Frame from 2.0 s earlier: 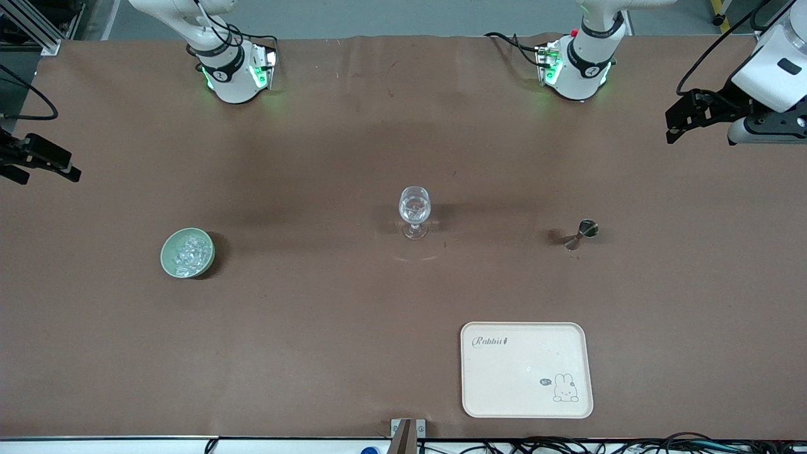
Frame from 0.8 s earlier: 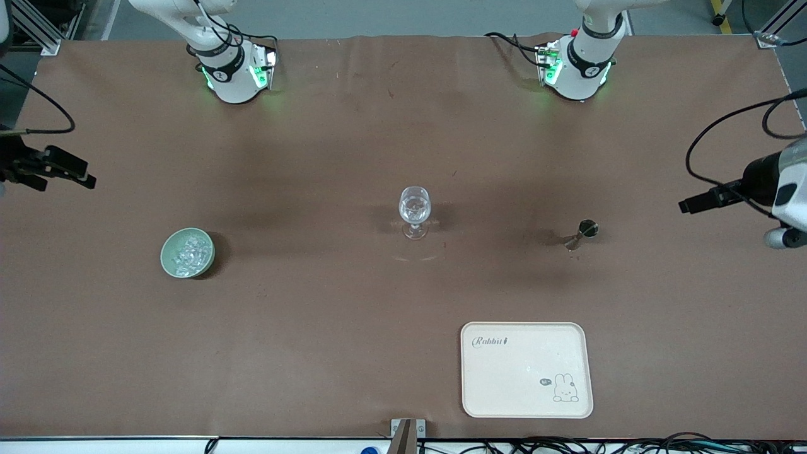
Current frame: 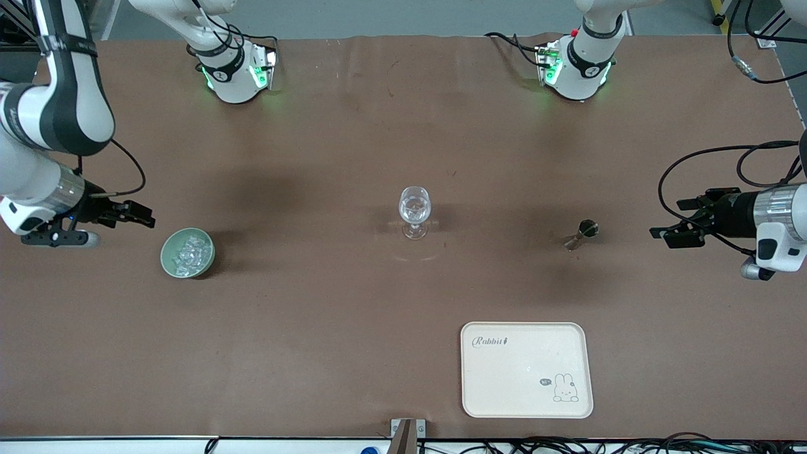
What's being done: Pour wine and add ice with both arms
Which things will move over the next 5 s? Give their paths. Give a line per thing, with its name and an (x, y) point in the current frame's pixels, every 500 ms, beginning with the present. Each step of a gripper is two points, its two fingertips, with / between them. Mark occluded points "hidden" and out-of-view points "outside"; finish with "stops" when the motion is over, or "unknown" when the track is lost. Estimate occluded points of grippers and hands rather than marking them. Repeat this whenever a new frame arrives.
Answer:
clear ice cube: (190, 252) (190, 252) (190, 252) (190, 252) (190, 252) (190, 252) (181, 253) (170, 255) (157, 257) (144, 260) (98, 257)
robot's left gripper: (652, 233)/(676, 207) (648, 240)/(667, 213) (642, 246)/(658, 217) (632, 253)/(644, 223) (622, 254)/(632, 224) (612, 246)/(621, 216) (597, 245)/(606, 215) (587, 247)/(593, 219) (579, 246)/(584, 221) (576, 244)/(580, 224) (573, 243)/(576, 227)
robot's right gripper: (115, 224)/(151, 224) (136, 239)/(169, 240) (149, 248)/(181, 248) (160, 252)/(190, 253) (170, 251)/(195, 252) (181, 251)/(190, 251) (175, 251)/(184, 252) (156, 251)/(166, 251) (154, 251)/(163, 252) (136, 256)/(145, 256) (93, 253)/(105, 253)

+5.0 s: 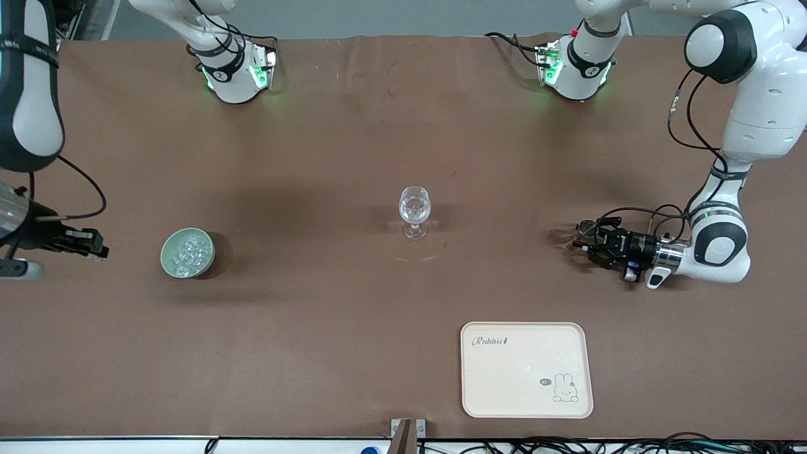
metal jigger: (581, 235) (579, 235) (571, 234) (556, 229) (529, 217) (485, 204) (459, 197) (444, 194) (431, 191) stops
clear ice cube: (98, 257) (67, 214) (49, 179) (45, 174) stops
robot's left gripper: (573, 243)/(576, 227) (573, 239)/(574, 232) (563, 240)/(565, 233) (547, 235)/(549, 228) (524, 224)/(527, 216) (480, 213)/(483, 205) (455, 207)/(458, 198) (437, 202)/(439, 194) stops
robot's right gripper: (93, 253)/(105, 253) (65, 209)/(77, 209) (47, 173)/(60, 172) stops

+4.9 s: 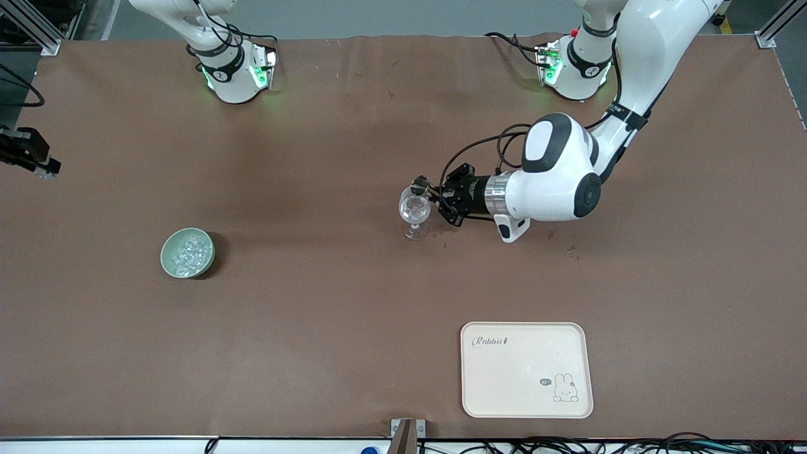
metal jigger: (425, 188) (431, 198) (443, 205) (503, 261) (547, 303) (556, 326) (557, 336) (555, 338) stops
clear ice cube: (44, 173) (44, 173) (44, 173) (92, 184) (213, 197) (323, 206) (384, 206) (417, 202) stops
robot's left gripper: (431, 199)/(433, 191) (437, 209)/(439, 200) (444, 212)/(446, 203) (495, 269)/(495, 259) (539, 310)/(538, 299) (551, 337)/(549, 328) (553, 348)/(550, 340) (550, 346)/(547, 338) stops
robot's right gripper: (44, 169)/(57, 168) (44, 169)/(57, 168) (44, 169)/(57, 168) (83, 178)/(96, 178) (211, 192)/(223, 194) (318, 199)/(330, 201) (378, 210)/(388, 213) (407, 195)/(417, 197) (414, 195)/(425, 198) (400, 195)/(433, 202) (308, 216)/(348, 228)

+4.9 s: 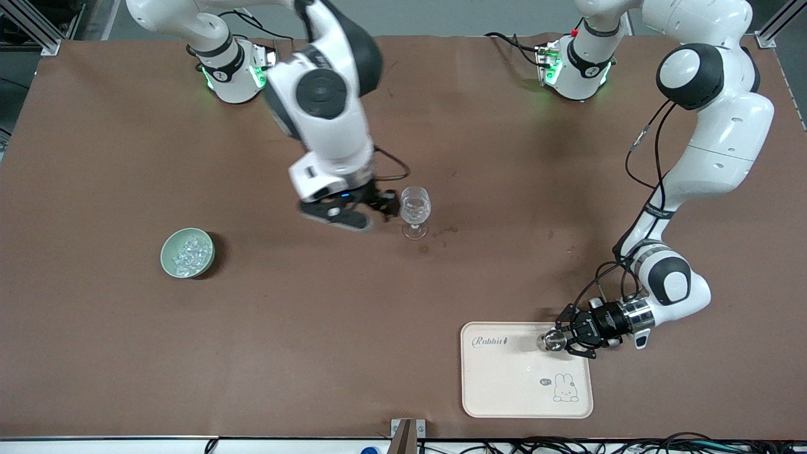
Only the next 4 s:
robot's left gripper: (547, 349)/(543, 341) (550, 356)/(539, 332) (575, 363)/(561, 327) (611, 337)/(611, 300) (639, 278)/(664, 250) (682, 223)/(729, 215) (668, 170)/(722, 167) (657, 142)/(708, 140) (662, 144)/(715, 141)
robot's right gripper: (349, 207)/(388, 217) (199, 238)/(240, 254) (92, 231)/(137, 240) (17, 193)/(67, 199) outside/(47, 167) outside/(37, 158) outside/(41, 159) outside/(27, 158) outside/(31, 165)

